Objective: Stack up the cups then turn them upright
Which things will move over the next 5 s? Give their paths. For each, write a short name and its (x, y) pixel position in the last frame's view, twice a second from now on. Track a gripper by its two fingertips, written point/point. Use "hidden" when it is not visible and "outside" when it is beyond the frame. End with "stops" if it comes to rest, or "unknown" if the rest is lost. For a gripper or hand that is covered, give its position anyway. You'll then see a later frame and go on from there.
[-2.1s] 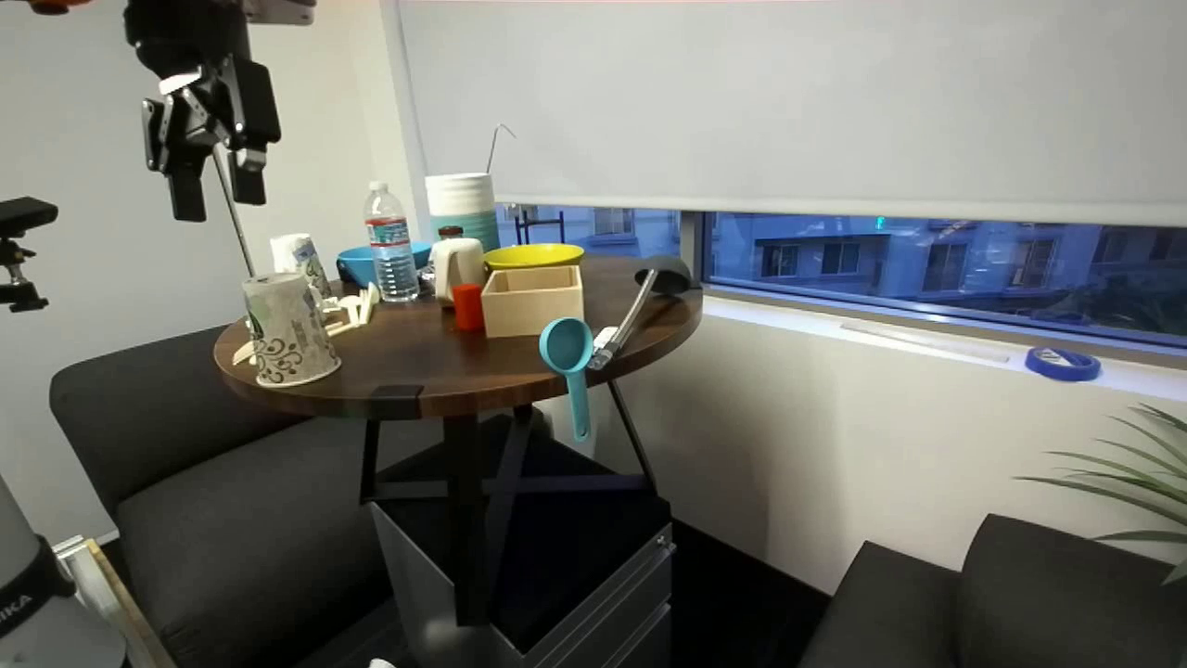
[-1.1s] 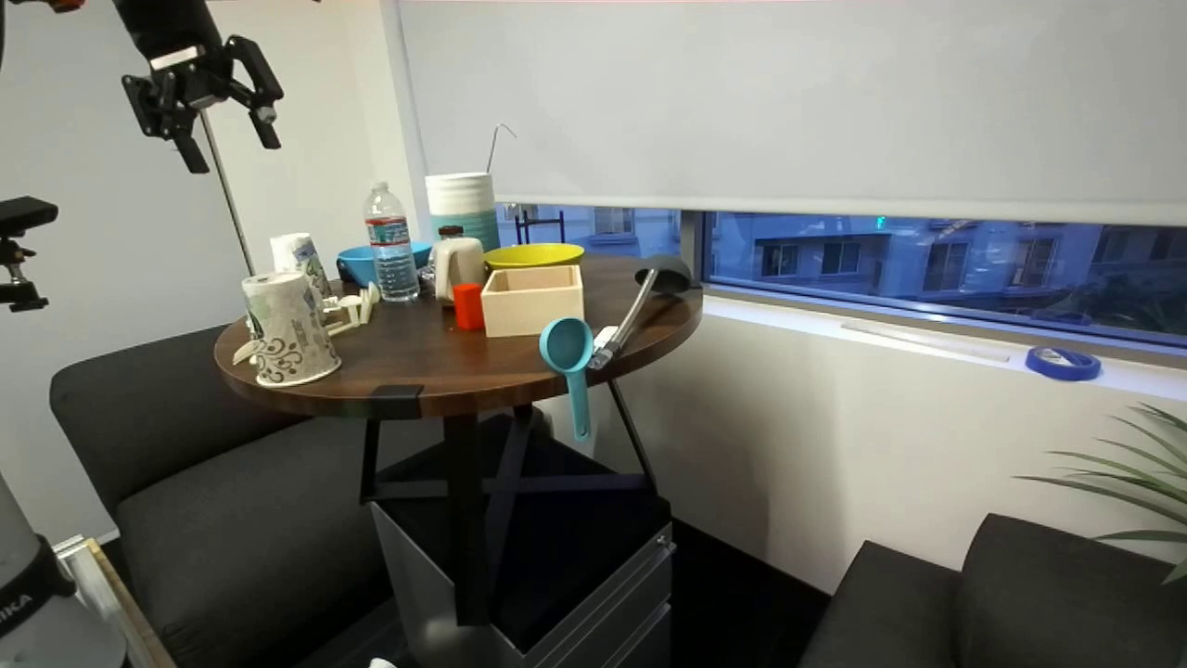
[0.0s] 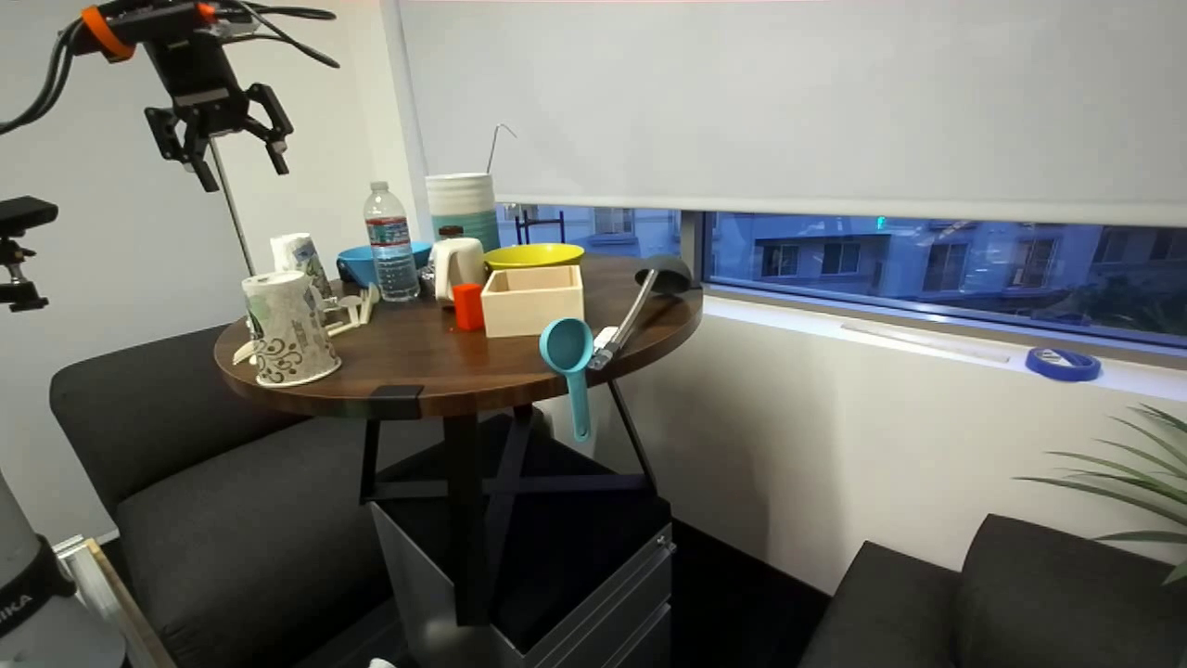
patterned paper cup: (302, 271) (302, 271) (302, 271) (302, 271) (302, 271) (302, 271) (303, 271) (307, 267) (296, 232) (270, 194) (259, 186)
gripper: (280, 175)/(215, 190) (281, 198)/(222, 210) (289, 218)/(235, 222) (305, 227)/(253, 228) (311, 237)/(261, 238) (311, 244)/(266, 245) (308, 247)/(274, 248) (314, 244)/(280, 245) (305, 209)/(270, 212) (276, 160)/(241, 167) (263, 152)/(229, 160)

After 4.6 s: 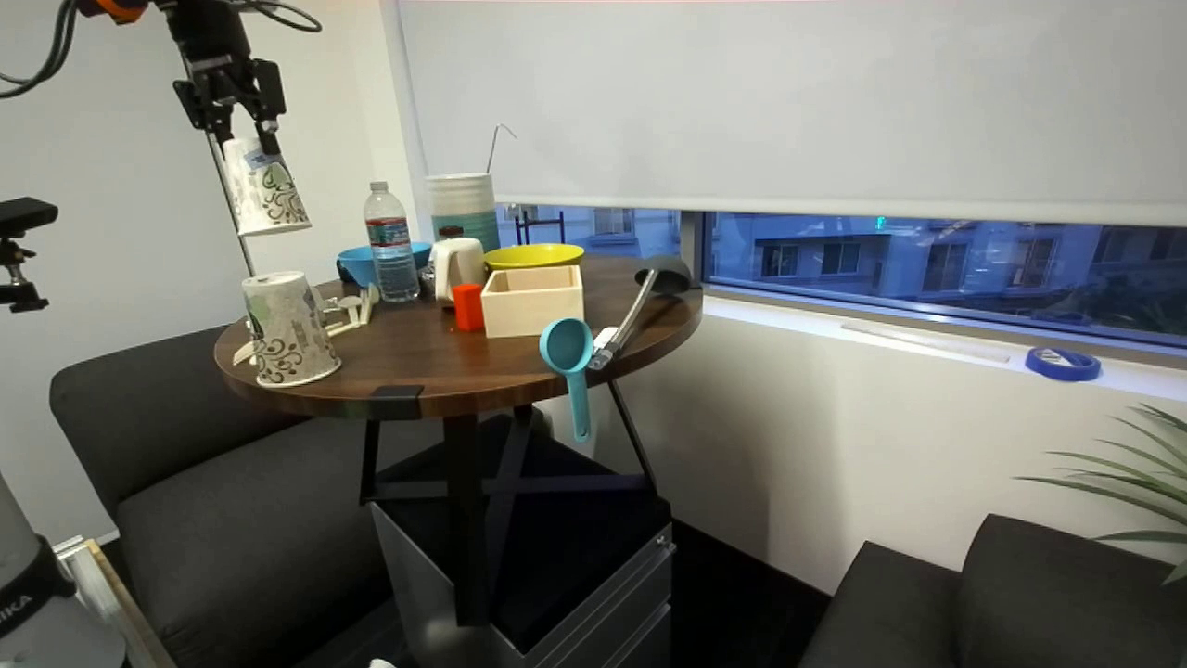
patterned paper cup: (263, 186) (258, 186) (259, 199) (260, 212) (264, 222) (272, 220) (270, 220) (281, 238) (318, 268) (351, 283) (364, 288)
patterned paper cup: (289, 330) (289, 330) (289, 330) (289, 330) (291, 330) (297, 330) (299, 330) (306, 328) (330, 319) (356, 311) (367, 307)
gripper: (269, 154)/(234, 161) (263, 153)/(230, 160) (280, 176)/(250, 178) (273, 178)/(249, 178) (264, 187)/(244, 186) (271, 186)/(254, 184) (260, 179)/(249, 177) (266, 202)/(256, 197) (306, 238)/(295, 231) (350, 254)/(336, 246) (368, 255)/(348, 248)

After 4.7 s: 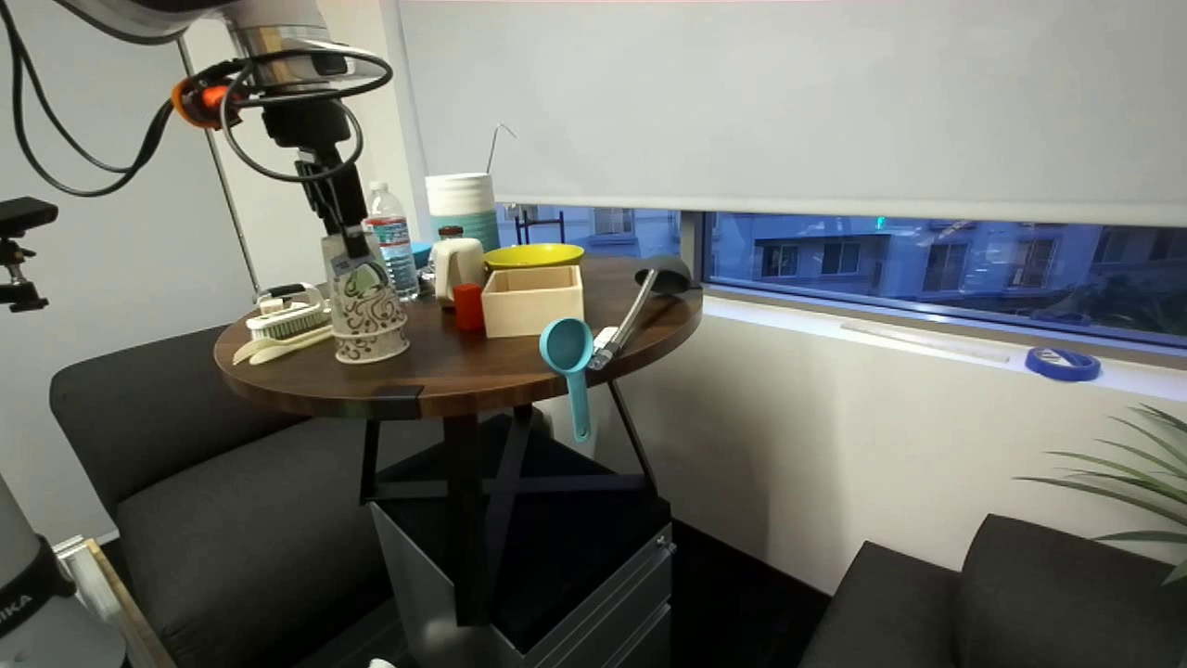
gripper: (358, 256)/(342, 248) (372, 255)/(349, 248) (370, 229)/(340, 220) (322, 235)/(308, 212) (328, 240)/(321, 212) (322, 250)/(327, 222) (307, 255)/(338, 229) (321, 257)/(366, 237) (329, 259)/(380, 244) (332, 266)/(380, 253) (337, 265)/(373, 255)

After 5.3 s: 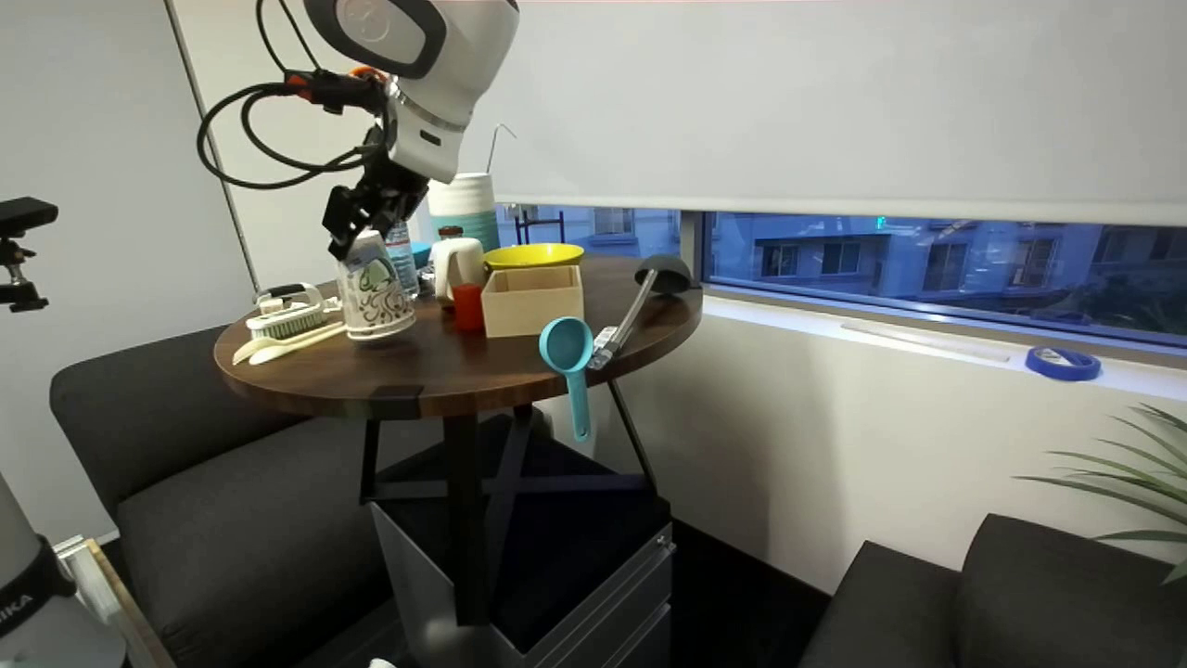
patterned paper cup: (373, 284) (376, 287) (378, 291) (371, 300) (345, 321) (335, 325) (342, 322) (342, 321) (354, 319) (373, 304) (375, 281)
patterned paper cup: (375, 289) (378, 293) (382, 296) (376, 305) (351, 323) (338, 327) (346, 324) (346, 322) (358, 320) (377, 304) (378, 278)
gripper: (336, 254)/(371, 243) (342, 246)/(376, 237) (337, 265)/(377, 258) (322, 271)/(378, 263) (339, 267)/(400, 255) (323, 301)/(396, 293) (299, 315)/(376, 312) (306, 325)/(370, 324) (332, 325)/(356, 324) (354, 314)/(357, 314) (363, 279)/(366, 279)

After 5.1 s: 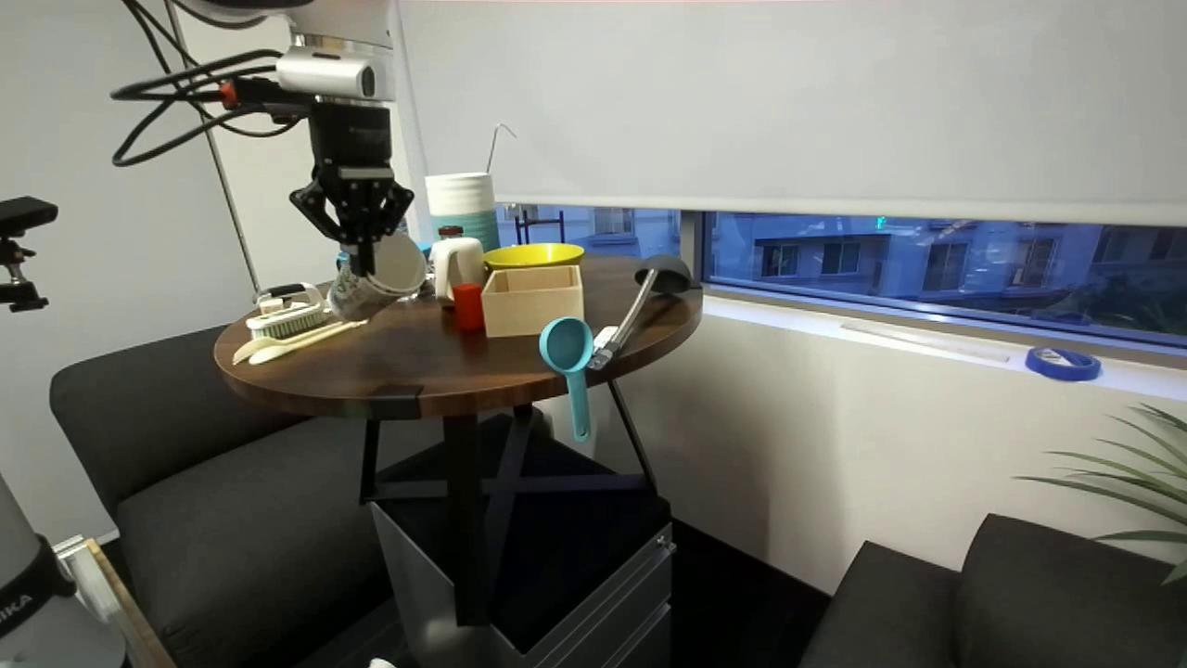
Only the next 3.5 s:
patterned paper cup: (375, 278) (374, 275) (394, 284) (405, 287) stops
patterned paper cup: (378, 275) (377, 269) (396, 279) (406, 282) stops
gripper: (361, 275)/(364, 274) (360, 253)/(363, 252) (393, 247)/(395, 247) (418, 233)/(419, 232) (416, 246)/(417, 245) (413, 244)/(422, 236) (379, 207)/(393, 184) (338, 194)/(346, 167)

